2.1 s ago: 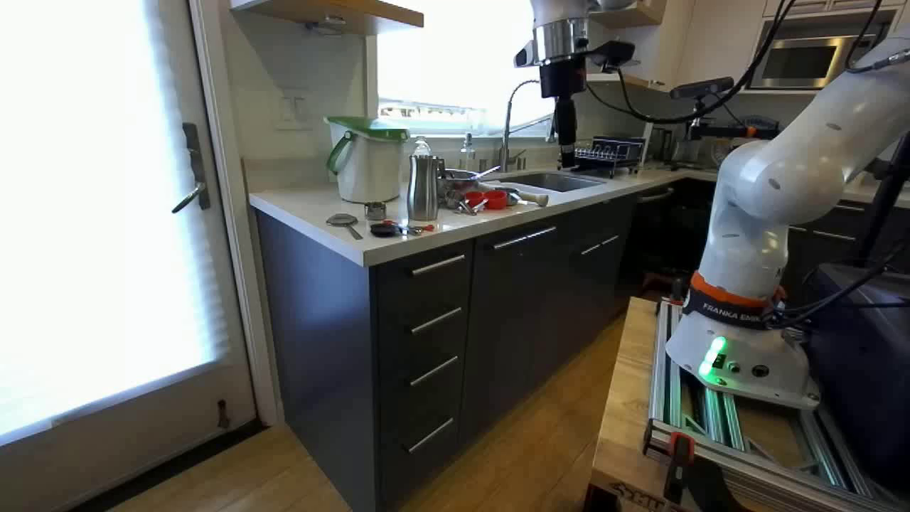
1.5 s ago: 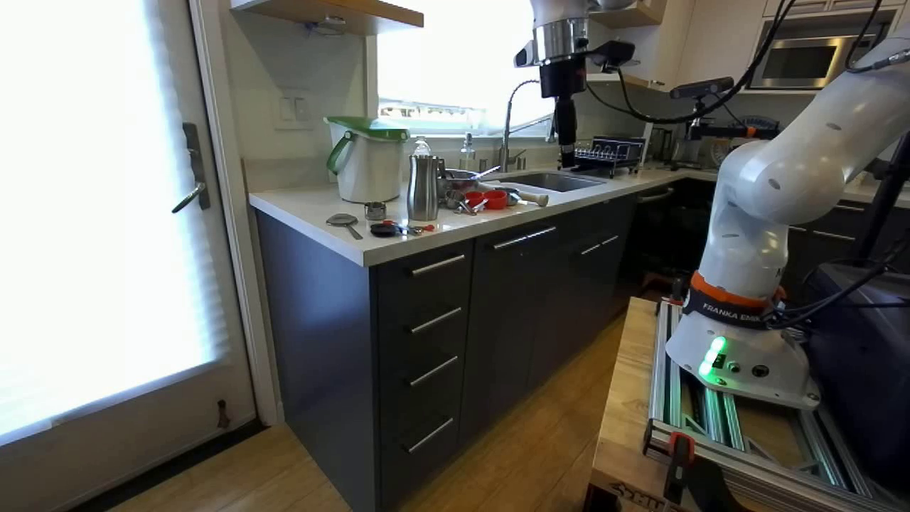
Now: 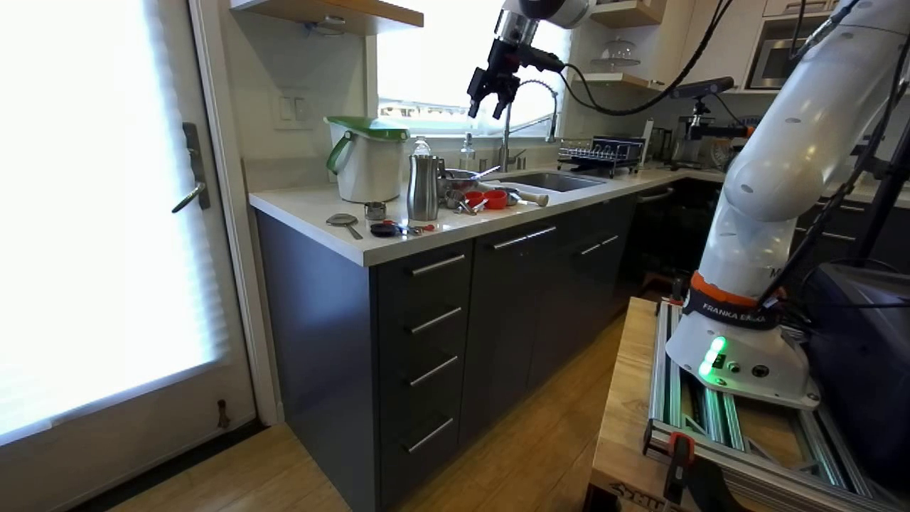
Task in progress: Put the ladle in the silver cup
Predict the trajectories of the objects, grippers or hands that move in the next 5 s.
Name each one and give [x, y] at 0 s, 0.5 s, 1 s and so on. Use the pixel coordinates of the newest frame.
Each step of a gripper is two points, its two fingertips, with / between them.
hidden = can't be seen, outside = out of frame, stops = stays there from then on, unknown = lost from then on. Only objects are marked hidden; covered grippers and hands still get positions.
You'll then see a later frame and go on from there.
gripper: [496, 119]/[474, 118] [491, 131]/[467, 127] [492, 135]/[466, 127] [487, 144]/[461, 126] [479, 160]/[456, 139] [475, 161]/[453, 139] [467, 175]/[446, 152] [460, 171]/[446, 146] [455, 175]/[444, 150] [449, 175]/[440, 151] [442, 172]/[437, 156]

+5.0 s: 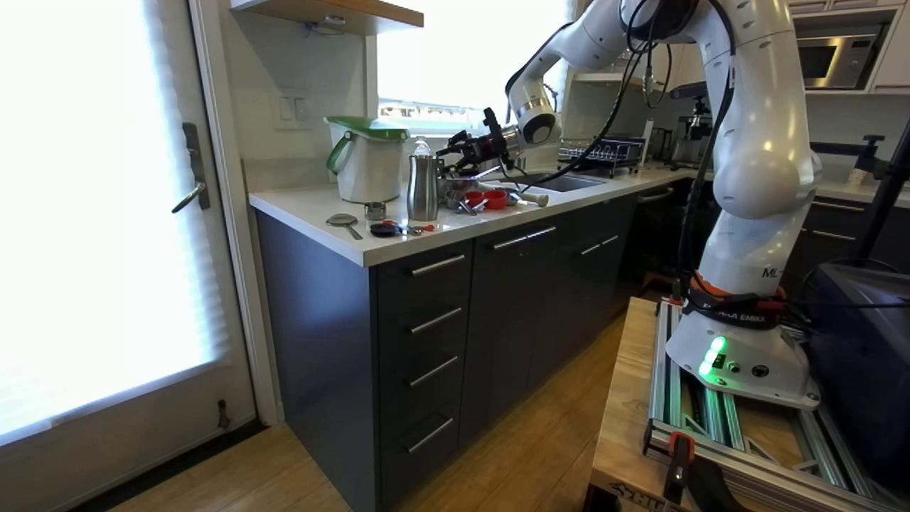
metal ladle: [446, 178] [446, 178] [446, 173] [446, 168] [447, 161] [451, 138] [464, 111] [477, 98] [480, 94] [476, 87] [465, 87]
gripper: [442, 172]/[437, 156] [439, 173]/[435, 162] [436, 168]/[435, 167] [436, 166]/[436, 165] [441, 151]/[440, 150] [456, 126]/[456, 125] [490, 87]/[489, 86] [527, 66]/[526, 65] [535, 62]/[534, 60] [532, 54]/[531, 53] [517, 38]/[515, 36]

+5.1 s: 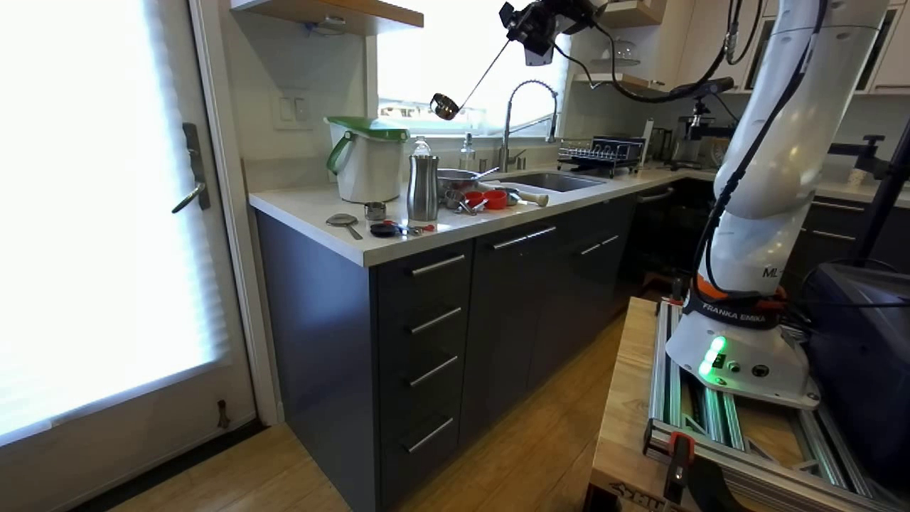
metal ladle: [464, 87] [452, 97] [442, 101] [438, 106] [437, 110] [437, 112] [436, 116] [435, 119] stops
gripper: [514, 38]/[512, 36] [489, 47]/[488, 46] [470, 53]/[469, 52] [460, 61]/[459, 60] [457, 65]/[455, 65] [455, 68]/[453, 67] [454, 72]/[453, 72] [454, 76]/[452, 75] [452, 79]/[451, 79] stops

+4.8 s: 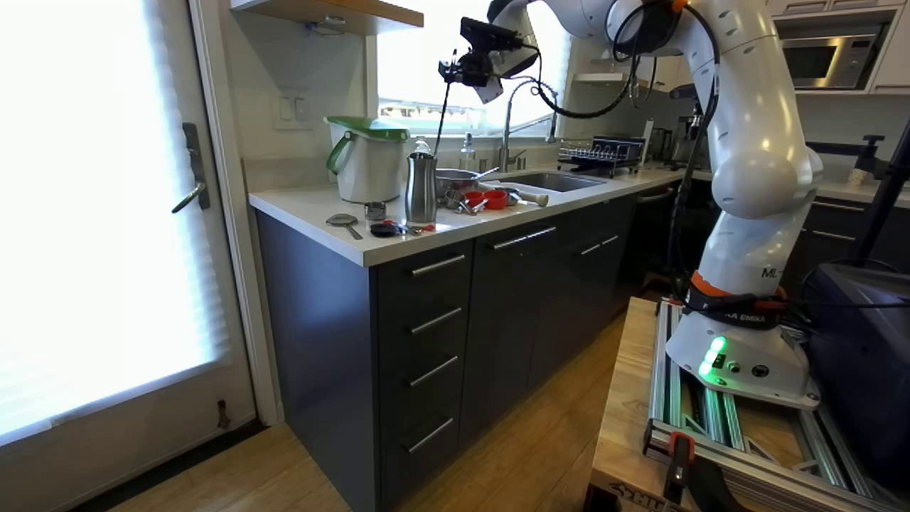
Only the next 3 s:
gripper: [449, 82]/[448, 81] [450, 80]/[441, 77] [462, 74]/[433, 64] [493, 47]/[458, 29] [537, 32]/[507, 4] [558, 29]/[531, 1] [559, 28]/[533, 0]

